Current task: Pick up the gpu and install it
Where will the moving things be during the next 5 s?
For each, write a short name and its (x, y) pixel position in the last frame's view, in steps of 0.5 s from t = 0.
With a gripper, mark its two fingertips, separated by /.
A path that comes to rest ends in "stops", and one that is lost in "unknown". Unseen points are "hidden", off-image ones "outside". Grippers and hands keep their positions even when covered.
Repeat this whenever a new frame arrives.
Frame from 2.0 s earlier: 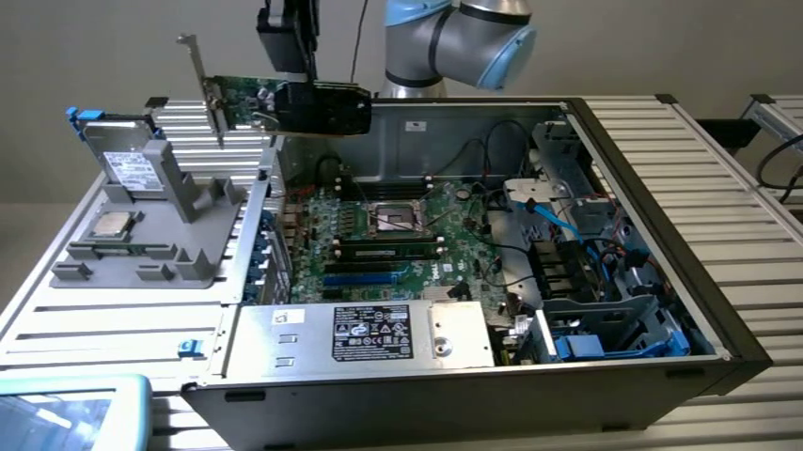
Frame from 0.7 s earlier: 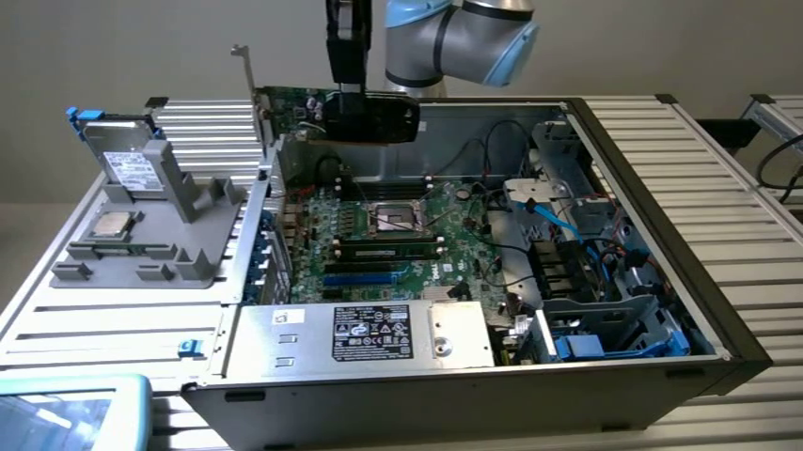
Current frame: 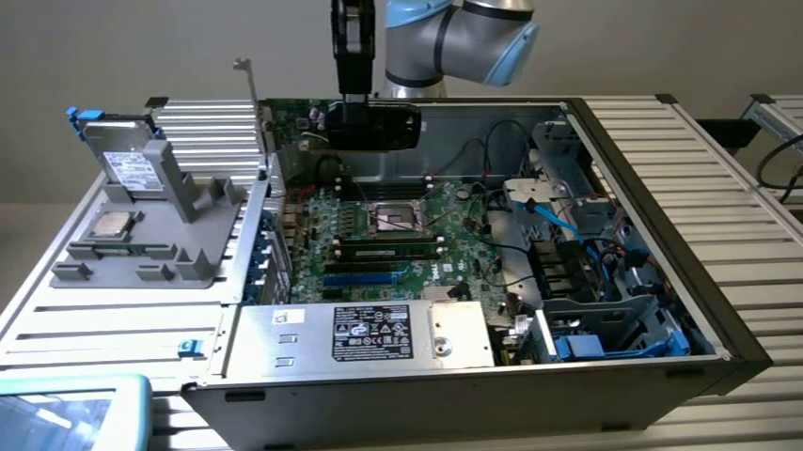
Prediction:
green and black graphics card: (340, 124) (346, 134) (353, 146) (360, 158) (361, 167) (362, 175) (363, 183) (363, 189) (363, 195) (363, 202) (363, 208)
gripper: (355, 108)/(355, 118) (362, 119)/(362, 129) (370, 129)/(371, 140) (377, 141)/(378, 152) (378, 151)/(379, 162) (378, 161)/(379, 172) (379, 169)/(380, 180) (379, 176)/(380, 187) (379, 182)/(380, 194) (379, 189)/(380, 201) (379, 195)/(380, 207)

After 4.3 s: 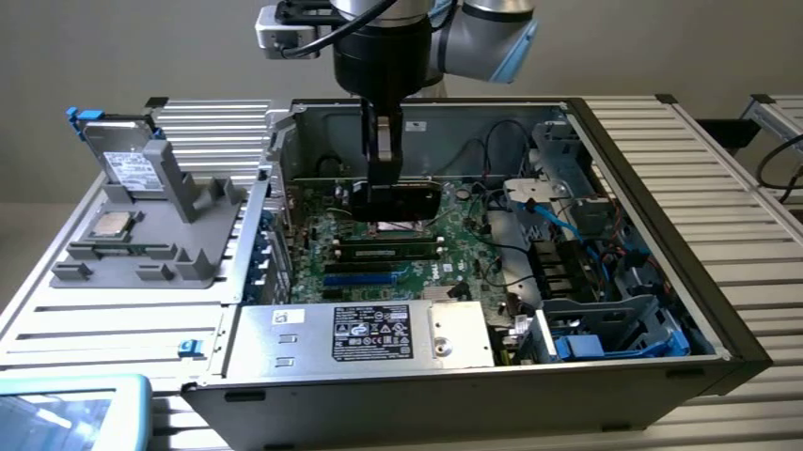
green and black graphics card: (363, 199) (363, 205) (363, 212) (363, 218) (363, 224) (363, 231) (363, 235) (362, 238) stops
gripper: (379, 186)/(380, 198) (379, 193)/(380, 205) (379, 199)/(380, 211) (379, 205)/(380, 217) (379, 211)/(380, 223) (379, 217)/(380, 228) (379, 222)/(380, 234) (379, 223)/(380, 235) (379, 226)/(380, 237) (377, 228)/(378, 239) (374, 231)/(375, 242)

